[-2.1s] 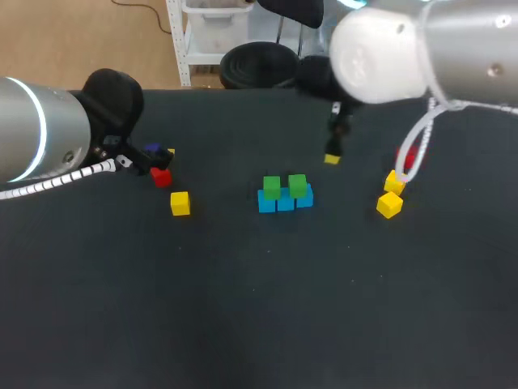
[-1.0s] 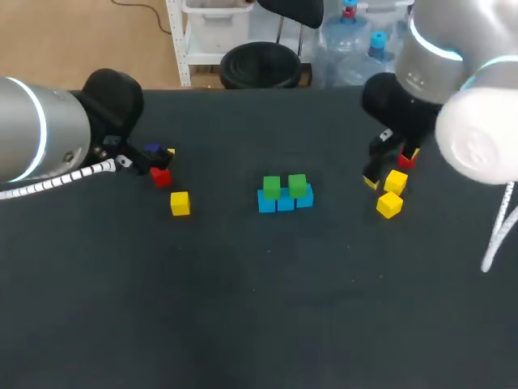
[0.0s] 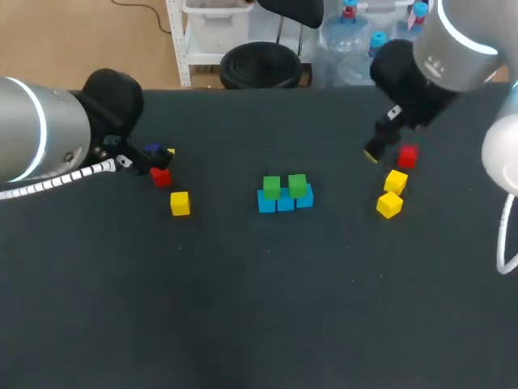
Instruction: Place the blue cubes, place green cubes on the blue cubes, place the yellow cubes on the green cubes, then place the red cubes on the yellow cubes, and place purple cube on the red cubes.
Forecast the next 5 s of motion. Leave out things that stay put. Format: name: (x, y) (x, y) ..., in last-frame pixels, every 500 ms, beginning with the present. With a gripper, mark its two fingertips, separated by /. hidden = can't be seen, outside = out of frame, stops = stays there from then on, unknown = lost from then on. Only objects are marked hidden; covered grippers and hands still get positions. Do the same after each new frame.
yellow cube: (389, 205) (389, 205) (389, 205) (388, 206) (385, 206) (380, 206) (372, 206) stops
robot's right gripper: (375, 156)/(410, 126) (383, 192)/(416, 165) (389, 215)/(420, 192) (387, 218)/(408, 203) (386, 220)/(401, 208) (382, 220)/(396, 208) (390, 217)/(390, 217) (377, 220)/(395, 206) (348, 223)/(389, 208) (341, 217)/(386, 204) (362, 217)/(382, 212)

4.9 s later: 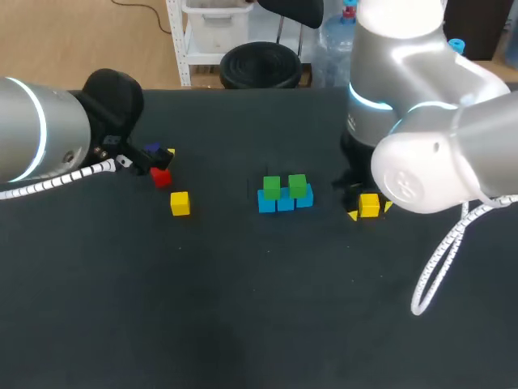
yellow cube: (369, 205) (367, 203) (365, 202) (364, 200) (364, 200) (363, 200) (364, 197) (368, 178) (350, 183) (328, 193) (336, 191)
robot's right gripper: (357, 218)/(384, 210) (377, 217)/(377, 216) (364, 212)/(376, 205) (355, 220)/(387, 193) (358, 210)/(387, 182) (365, 209)/(377, 196) (366, 207)/(374, 197) (379, 185)/(383, 173) (360, 189)/(359, 174) (335, 202)/(331, 187) (351, 193)/(352, 178)

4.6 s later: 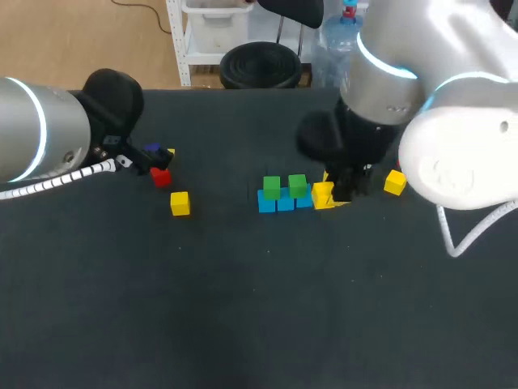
yellow cube: (324, 195) (339, 190) (339, 185) (316, 182) (293, 178) (286, 179) (286, 179) (285, 177) stops
robot's right gripper: (333, 202)/(329, 187) (354, 194)/(355, 179) (356, 195)/(356, 181) (324, 191)/(320, 176) (299, 184)/(294, 171) (294, 184)/(290, 173) stops

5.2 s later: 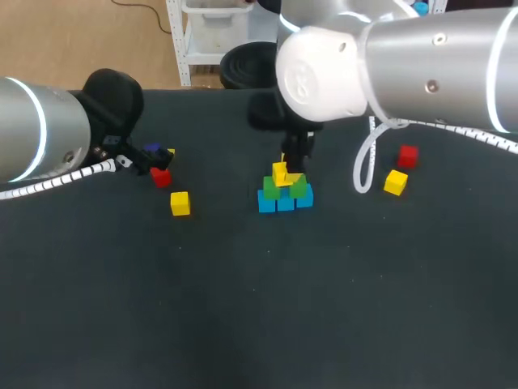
robot's right gripper: (291, 180)/(288, 169) (291, 179)/(288, 168) (289, 178)/(286, 167) (293, 175)/(290, 164) (294, 181)/(291, 170) (293, 186)/(288, 168) (294, 189)/(286, 157) (286, 190)/(278, 161) (282, 182)/(278, 167) (280, 183)/(276, 167) (281, 172)/(271, 138)

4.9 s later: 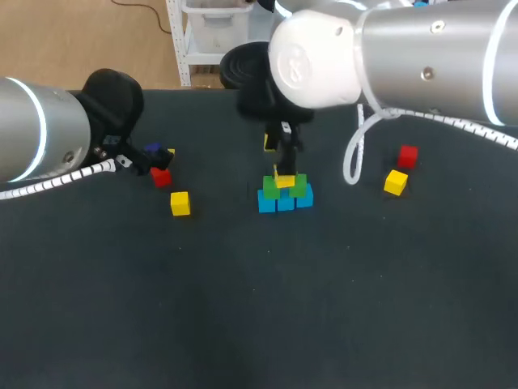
yellow cube: (396, 182) (396, 182) (396, 182) (396, 182) (396, 182) (395, 185) (391, 186) (369, 164) (335, 145) (311, 162) (305, 168)
robot's right gripper: (280, 181)/(270, 150) (322, 143)/(316, 107) (371, 171)/(370, 136) (401, 193)/(402, 160) (401, 204)/(403, 172) (399, 206)/(402, 175) (397, 197)/(398, 186) (374, 167)/(373, 156) (339, 151)/(336, 137) (316, 169)/(312, 156) (310, 173)/(305, 161)

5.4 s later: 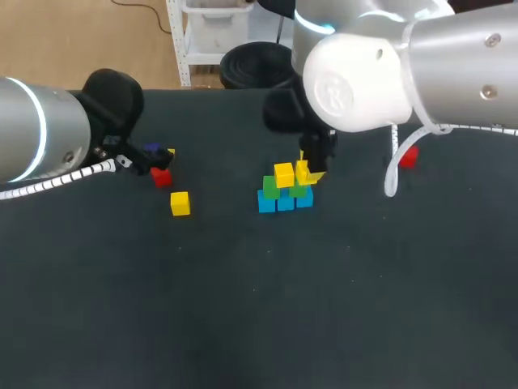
robot's right gripper: (313, 178)/(308, 166) (311, 181)/(307, 169) (312, 180)/(308, 168) (310, 177)/(306, 166) (311, 177)/(307, 166) (309, 176)/(305, 164) (308, 177)/(304, 165) (308, 179)/(304, 167) (307, 179)/(303, 168) (309, 187)/(298, 159) (306, 156)/(294, 120)

